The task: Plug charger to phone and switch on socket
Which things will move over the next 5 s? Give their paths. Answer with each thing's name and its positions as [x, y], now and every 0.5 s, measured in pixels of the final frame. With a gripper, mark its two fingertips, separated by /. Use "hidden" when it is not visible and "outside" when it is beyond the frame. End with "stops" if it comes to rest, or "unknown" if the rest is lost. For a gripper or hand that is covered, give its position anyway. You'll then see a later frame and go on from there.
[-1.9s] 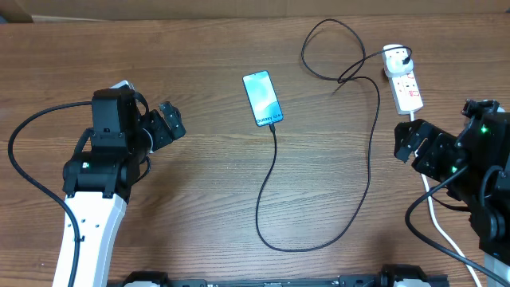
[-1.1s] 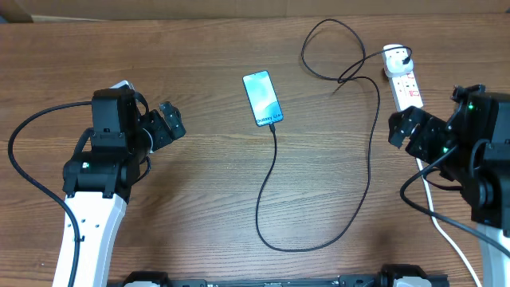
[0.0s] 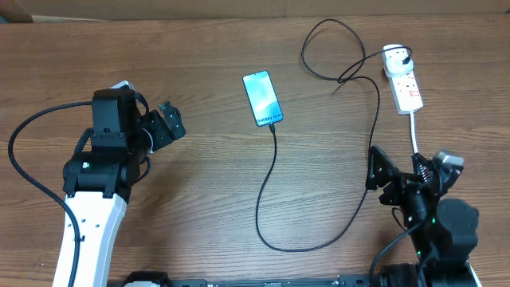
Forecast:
robot's right gripper: [374, 149]/[413, 154] [373, 154]/[414, 153] [373, 155]/[414, 151] [374, 154]/[417, 149] [369, 157]/[411, 155] stops

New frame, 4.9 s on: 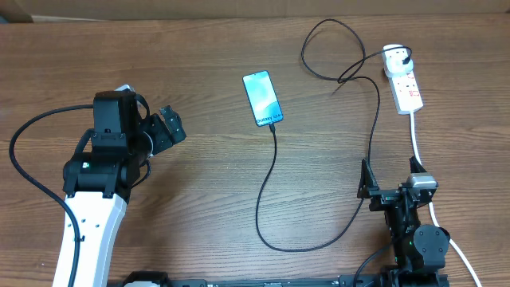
robot's left gripper: [138, 138]/[176, 119] [142, 146]/[180, 127] [148, 132]/[189, 126] [150, 140]/[191, 140] [152, 138]/[194, 146] [155, 142]/[199, 155] [160, 149]/[203, 165] [156, 153]/[200, 169] [152, 154]/[197, 169] [146, 155]/[192, 169] [149, 164]/[192, 173]

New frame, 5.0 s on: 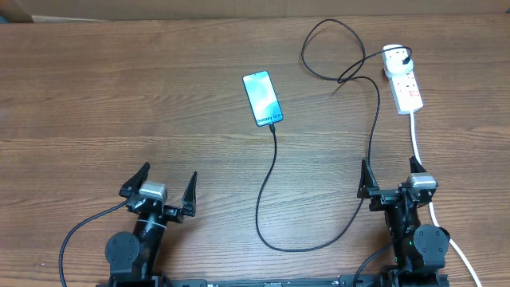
robot's left gripper: [149, 164]/[192, 173] [132, 169]/[175, 168] [127, 169]/[172, 168] [123, 171]/[167, 167] stops

